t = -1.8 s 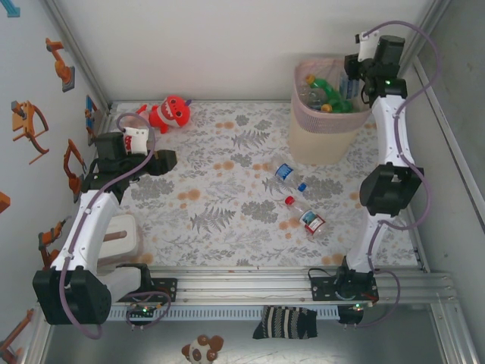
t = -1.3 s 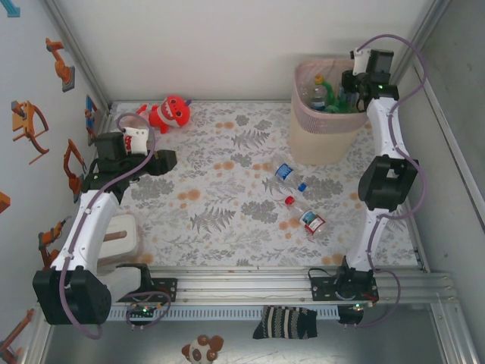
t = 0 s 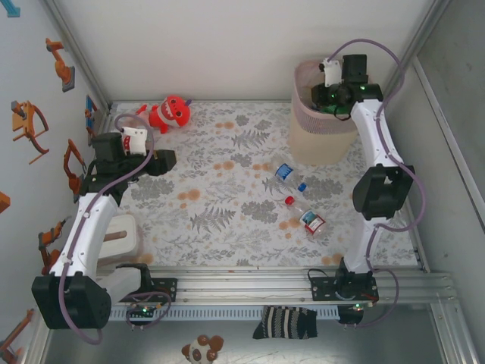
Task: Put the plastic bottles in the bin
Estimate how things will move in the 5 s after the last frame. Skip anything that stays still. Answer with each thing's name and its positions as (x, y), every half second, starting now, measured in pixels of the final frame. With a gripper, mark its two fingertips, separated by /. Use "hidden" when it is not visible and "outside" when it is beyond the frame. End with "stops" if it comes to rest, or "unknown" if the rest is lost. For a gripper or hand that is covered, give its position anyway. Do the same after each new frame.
clear bottle with red cap and label: (308, 218) (308, 218) (308, 218) (308, 218) (310, 218) (314, 212) (313, 204) (305, 190) (306, 159) (327, 104) (345, 76)
robot's right gripper: (313, 94)/(316, 94) (321, 99)/(325, 98) (284, 159)/(291, 155) (276, 198)/(285, 190) (281, 208)/(290, 197) (286, 209)/(291, 201) (284, 204)/(289, 197) (269, 184)/(276, 178) (279, 137)/(288, 133) (328, 63)/(337, 65) (359, 36)/(367, 40)

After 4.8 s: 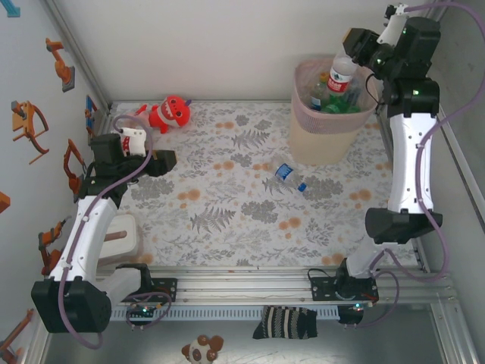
clear bottle with red cap and label: (343, 72) (348, 83) (353, 93) (348, 95) stops
pale blue clear bottle: (349, 93) (349, 92) (348, 90) hidden hidden hidden hidden hidden (347, 83) stops
robot's right gripper: (348, 34)/(356, 38) (363, 39)/(371, 43) (352, 64)/(361, 67) (335, 67)/(346, 70) (331, 72)/(344, 75) (333, 97)/(340, 97) (327, 80)/(336, 80) (291, 135)/(300, 133) (283, 176)/(298, 164) (276, 177)/(289, 162) (275, 184)/(284, 174)

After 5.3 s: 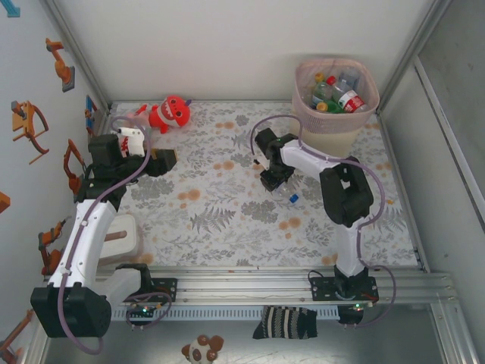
clear bottle with blue cap and label: (278, 184) (298, 139) (317, 93) (322, 82) (316, 93) (314, 96) (314, 96) (314, 97) stops
robot's left gripper: (160, 150)/(175, 153) (160, 150)/(175, 153) (160, 150)/(175, 153) (160, 150)/(175, 153) (159, 150)/(175, 153) (159, 150)/(175, 153) (159, 150)/(175, 153) (159, 150)/(174, 153) (158, 150)/(174, 153) (152, 160)/(172, 159) (135, 176)/(161, 170)
robot's right gripper: (271, 186)/(280, 178) (266, 154)/(277, 148) (297, 88)/(310, 87) (323, 55)/(335, 58) (307, 79)/(317, 81) (302, 88)/(317, 90) (313, 82)/(328, 84) (314, 79)/(321, 80) (308, 92)/(313, 92) (320, 102)/(327, 102) (323, 148)/(350, 151)

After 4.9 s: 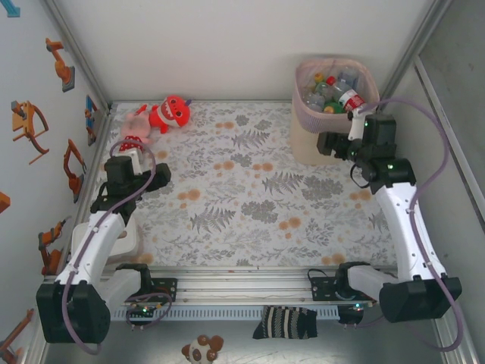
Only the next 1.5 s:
robot's right gripper: (322, 137)/(349, 139) (325, 177)/(353, 179) (330, 171)/(357, 175) (327, 170)/(353, 173)

